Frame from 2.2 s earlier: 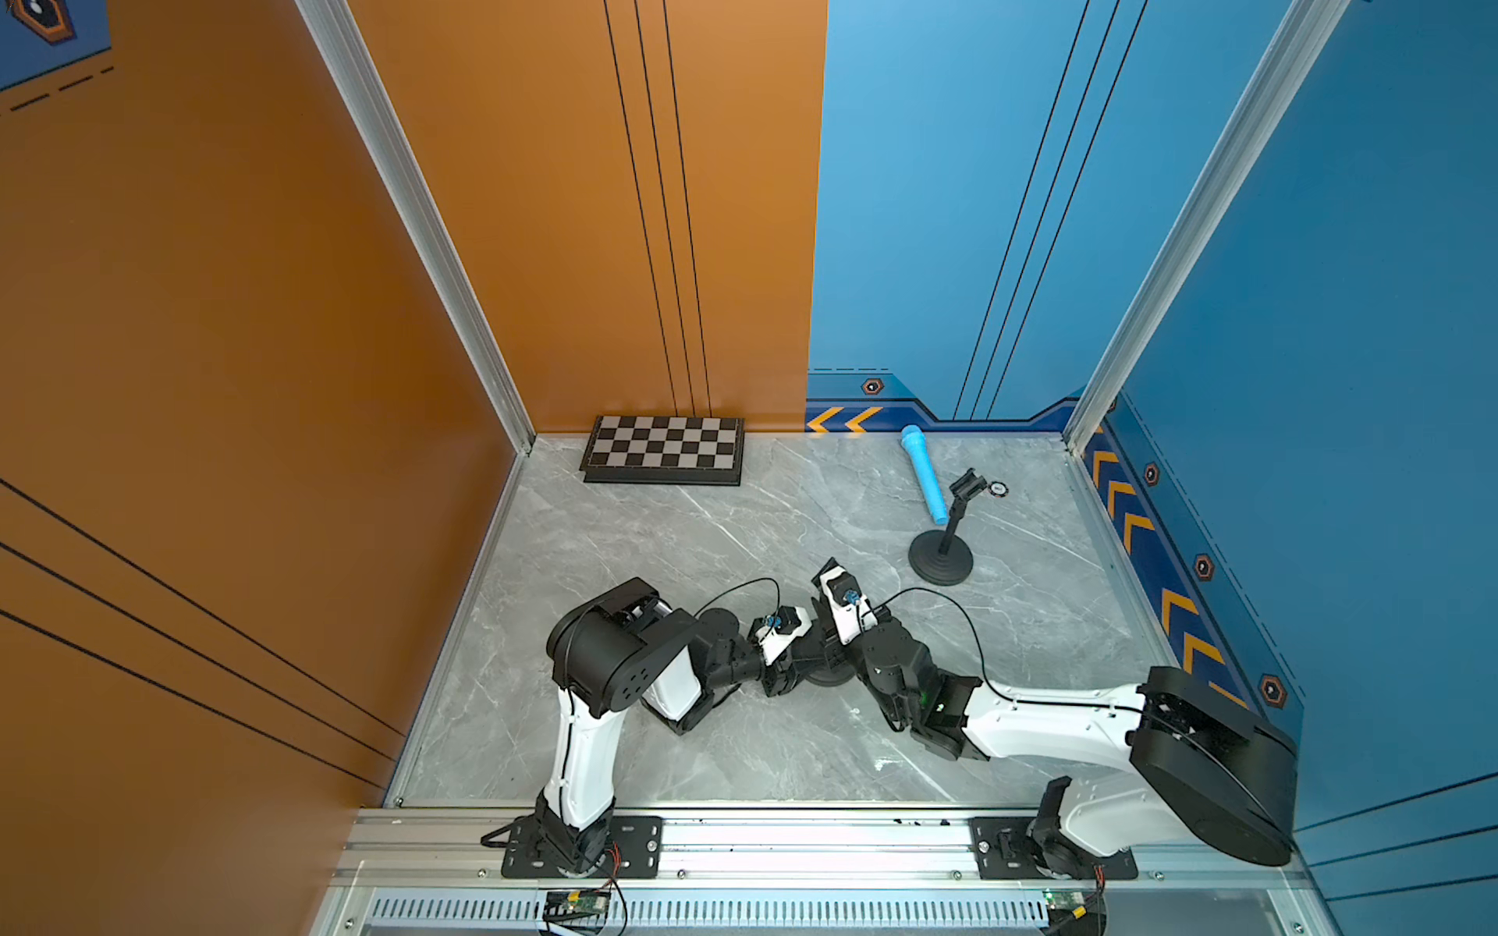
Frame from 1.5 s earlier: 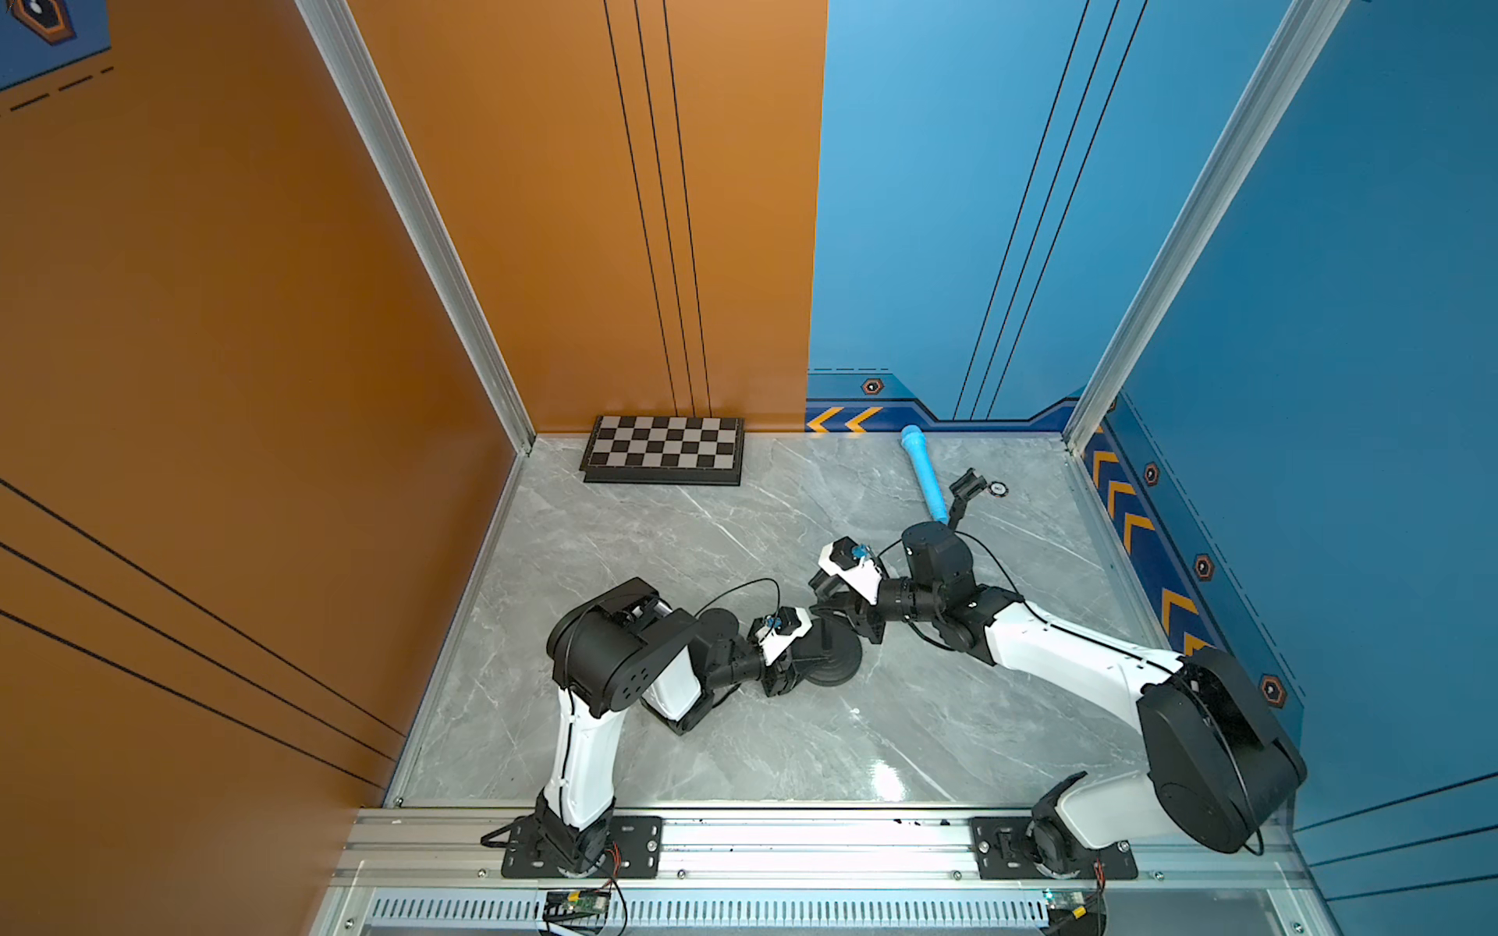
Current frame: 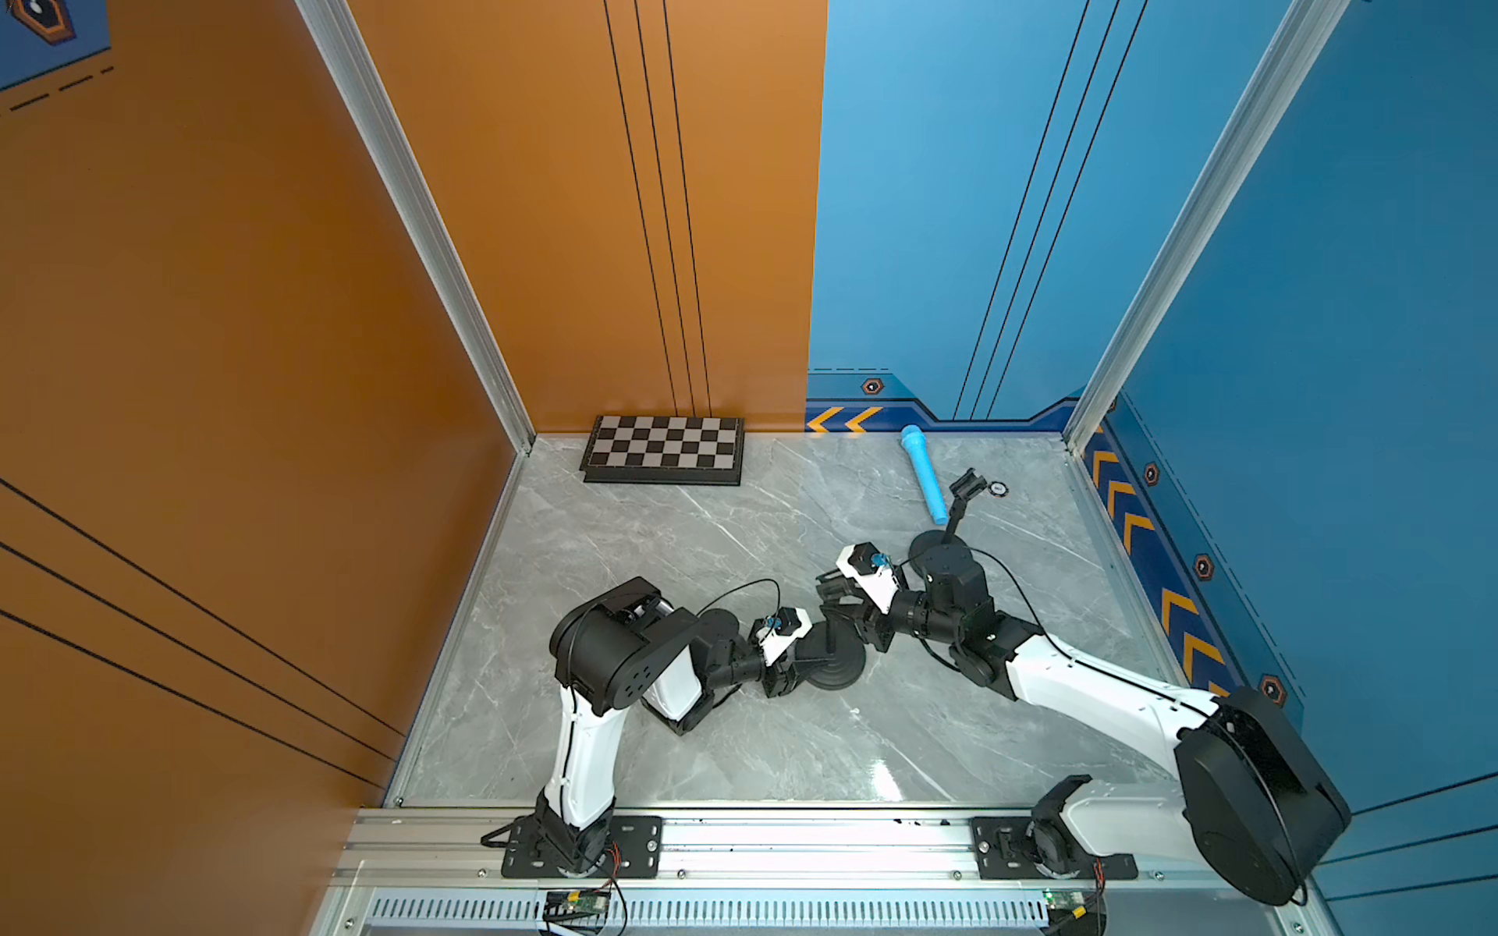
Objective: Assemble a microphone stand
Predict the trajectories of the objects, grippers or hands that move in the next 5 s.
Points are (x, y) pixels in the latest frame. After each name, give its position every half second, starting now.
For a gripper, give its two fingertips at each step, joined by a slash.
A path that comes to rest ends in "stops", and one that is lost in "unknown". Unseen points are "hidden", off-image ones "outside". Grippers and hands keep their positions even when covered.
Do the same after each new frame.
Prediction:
round black stand base: (831, 658) (833, 658) (833, 658) (828, 647) (810, 640) stops
black stand pole with clip: (833, 608) (832, 607) (833, 604) (826, 596) (804, 594) stops
robot's left gripper: (813, 633)/(827, 665) (815, 634)/(828, 665) (816, 636)/(829, 668) (803, 651)/(818, 683) (790, 634)/(809, 669) (784, 620)/(806, 652) (788, 611)/(809, 640) (795, 597)/(812, 625) (801, 604)/(814, 630) (813, 617)/(818, 629) (810, 616)/(814, 624)
robot's right gripper: (822, 608)/(834, 585) (815, 605)/(819, 595) (826, 597)/(838, 592) (828, 578)/(841, 574) (786, 585)/(797, 577) (785, 587)/(795, 580) (790, 589)/(800, 581) (788, 597)/(805, 582) (800, 616)/(814, 591) (813, 607)/(825, 581) (798, 597)/(807, 576)

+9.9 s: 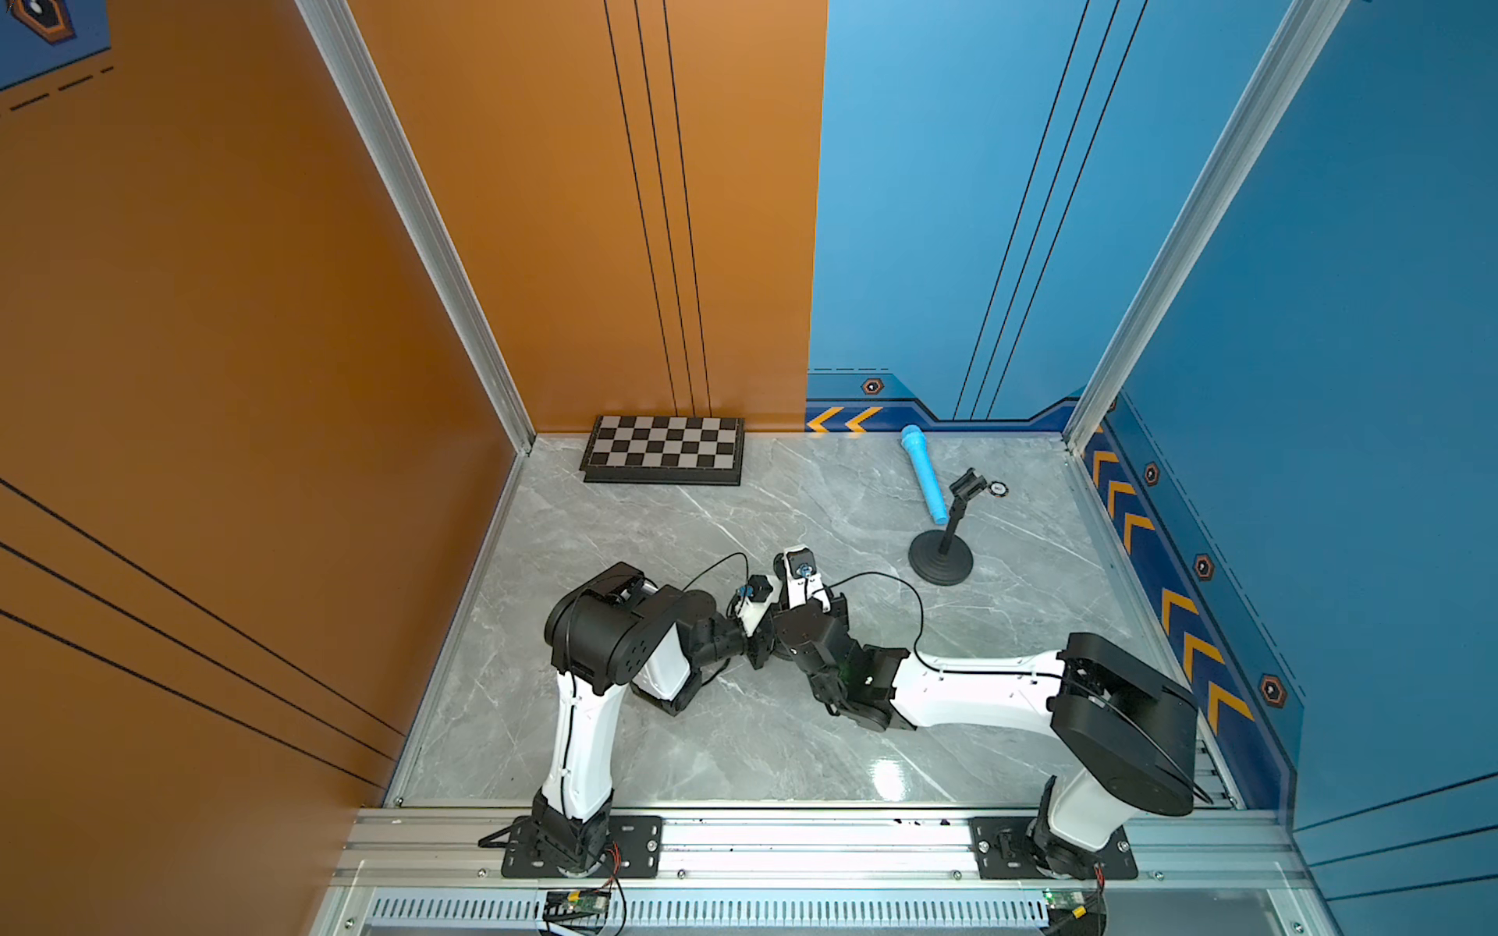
robot's right gripper: (787, 579)/(801, 575) (787, 585)/(810, 569) (782, 580)/(792, 571) (788, 581)/(803, 576) (785, 583)/(806, 565) (787, 580)/(800, 575) (786, 584)/(820, 572) (809, 598)/(831, 569) (788, 586)/(801, 559) (789, 577)/(795, 566) (790, 577)/(803, 572)

